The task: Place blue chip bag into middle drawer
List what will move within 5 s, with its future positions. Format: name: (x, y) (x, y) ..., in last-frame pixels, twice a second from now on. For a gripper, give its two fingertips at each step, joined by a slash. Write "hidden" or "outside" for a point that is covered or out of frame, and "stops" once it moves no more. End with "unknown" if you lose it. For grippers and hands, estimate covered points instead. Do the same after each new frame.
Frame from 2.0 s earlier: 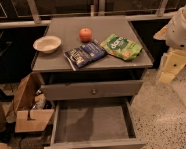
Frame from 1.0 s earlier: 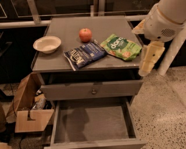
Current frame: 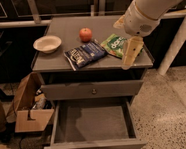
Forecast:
robot gripper: (125, 68)/(114, 26) (106, 61)/(93, 20) (101, 60)/(87, 20) (101, 59)/(87, 20) (100, 58)/(85, 21) (99, 56)/(83, 22) (92, 57)/(76, 25) (93, 60)/(77, 29) (92, 61)/(76, 32) (92, 62)/(76, 34) (93, 64)/(76, 36)

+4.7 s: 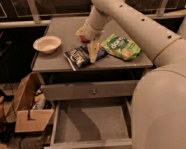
blue chip bag: (85, 55) (85, 55) (86, 55) (86, 54) (86, 51) (89, 50) (94, 47) (98, 45) (101, 46) (106, 59) (109, 69)
robot gripper: (92, 62)/(76, 34) (93, 65)/(77, 38) (91, 64)/(78, 42) (88, 61)/(80, 46) (85, 55)/(82, 49) (88, 53)/(85, 48) (92, 49)/(89, 44) (95, 46)/(92, 41) (97, 48)/(94, 42) (102, 61)/(99, 54) (104, 70)/(102, 63)

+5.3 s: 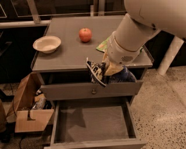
blue chip bag: (111, 74) (112, 85) (112, 100) (112, 102) (111, 107) (109, 112) (108, 116) (108, 120) (108, 125) (106, 124) (105, 123)
robot gripper: (105, 75)/(103, 68) (106, 86)/(104, 79) (107, 101)/(105, 95) (106, 103)/(105, 97) (105, 108)/(104, 102) (105, 112)/(103, 107) (104, 117)/(103, 111) (104, 120)/(103, 115) (104, 124)/(103, 119) (103, 123)/(102, 119) (103, 121)/(102, 117)

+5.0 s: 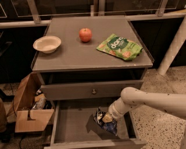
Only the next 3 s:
blue chip bag: (105, 123) (104, 123) (103, 123) (102, 124) (102, 125) (102, 125) (102, 126)
robot gripper: (103, 121)/(102, 117) (102, 121)/(101, 117) (101, 121)/(100, 118) (100, 123)/(99, 119) (100, 124)/(99, 120) (99, 125)/(99, 119) (97, 129)/(97, 117)

